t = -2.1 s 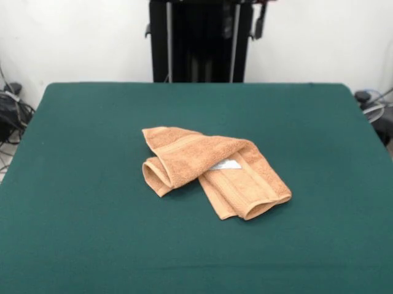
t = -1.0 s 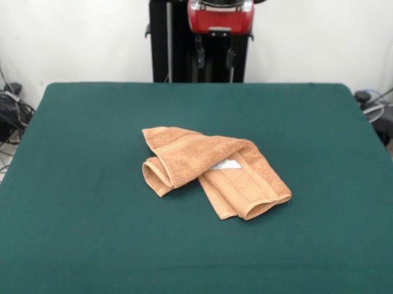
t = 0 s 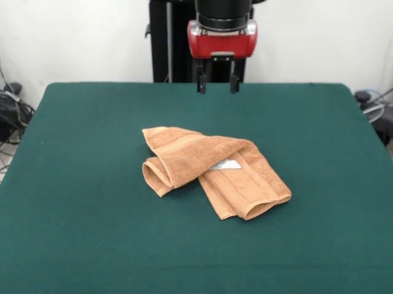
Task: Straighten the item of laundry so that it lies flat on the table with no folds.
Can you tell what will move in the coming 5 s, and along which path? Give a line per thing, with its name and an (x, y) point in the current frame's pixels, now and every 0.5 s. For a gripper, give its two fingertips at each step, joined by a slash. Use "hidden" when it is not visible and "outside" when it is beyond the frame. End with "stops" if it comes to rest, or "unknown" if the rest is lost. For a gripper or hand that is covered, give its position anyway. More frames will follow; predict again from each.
robot gripper: (202, 93)/(234, 93) (192, 102)/(224, 102) (180, 104)/(213, 105) (166, 100)/(199, 101) (145, 86)/(178, 89) (113, 65)/(146, 70) (117, 82)/(148, 86) (131, 99)/(161, 100) (140, 104)/(169, 104) (147, 110)/(175, 110) (150, 111)/(177, 111)

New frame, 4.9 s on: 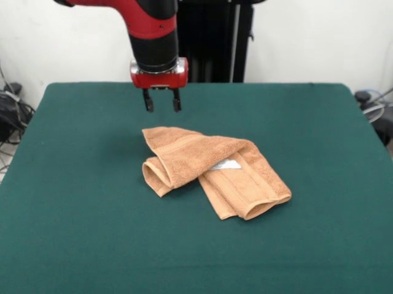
robot gripper: (150, 111)/(177, 111) (146, 111)/(173, 111) (147, 112)/(175, 111) (148, 120)/(176, 119) (144, 132)/(171, 131) (140, 143)/(168, 142) (137, 147)/(166, 147) (136, 147)/(164, 146) (137, 146)/(165, 146) (141, 147)/(169, 146) (149, 147)/(177, 146)

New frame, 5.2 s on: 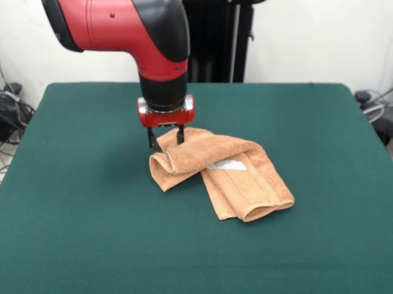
orange towel: (222, 170) (222, 169) (222, 169) (222, 169) (220, 170) (219, 169) (216, 163) (209, 139) (199, 108) (183, 82) (170, 55)
robot gripper: (154, 148)/(181, 146) (154, 148)/(181, 146) (156, 150)/(182, 147) (157, 150)/(179, 147) (161, 149)/(171, 148) (160, 142)/(169, 141) (161, 119)/(171, 118) (166, 74)/(176, 75) (168, 33)/(178, 36) outside outside

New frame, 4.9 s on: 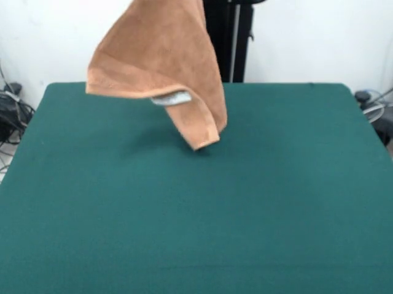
orange towel: (169, 61) (175, 38) (173, 36) (163, 31) (146, 33) (128, 39) (124, 52) (128, 64) (147, 71) (166, 84) (176, 101)

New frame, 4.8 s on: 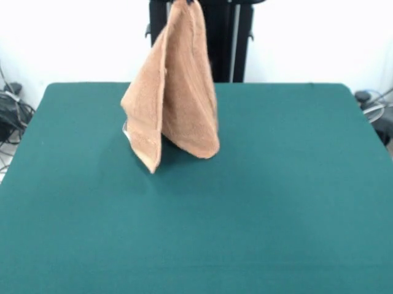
orange towel: (174, 95) (178, 109) (181, 114) (182, 119) (185, 126) (189, 132) (190, 134) (196, 139) (212, 149) (230, 158) (235, 161)
robot gripper: (179, 1)/(190, 4) (193, 30)/(205, 31) (202, 39)/(215, 39) (215, 45)/(228, 44) (234, 58)/(246, 57) (248, 78)/(261, 77) (252, 86)/(265, 84) (266, 88)/(278, 86) (288, 88)/(301, 85) (308, 97)/(320, 95) (319, 121)/(332, 119)

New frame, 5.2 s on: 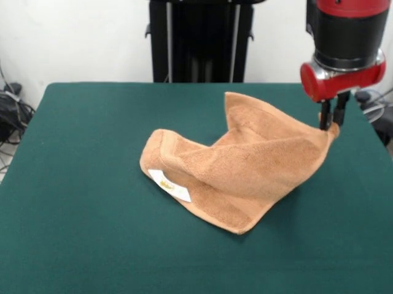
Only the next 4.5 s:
orange towel: (237, 162) (240, 170) (242, 180) (256, 186) (263, 196) stops
robot gripper: (325, 130)/(338, 127) (328, 133)/(341, 130) (334, 132)/(348, 129) (332, 135)/(368, 127) (335, 137)/(373, 129) (332, 135)/(370, 127) (307, 128)/(346, 121) (269, 117)/(308, 111) (236, 112)/(276, 107) (196, 113)/(233, 110)

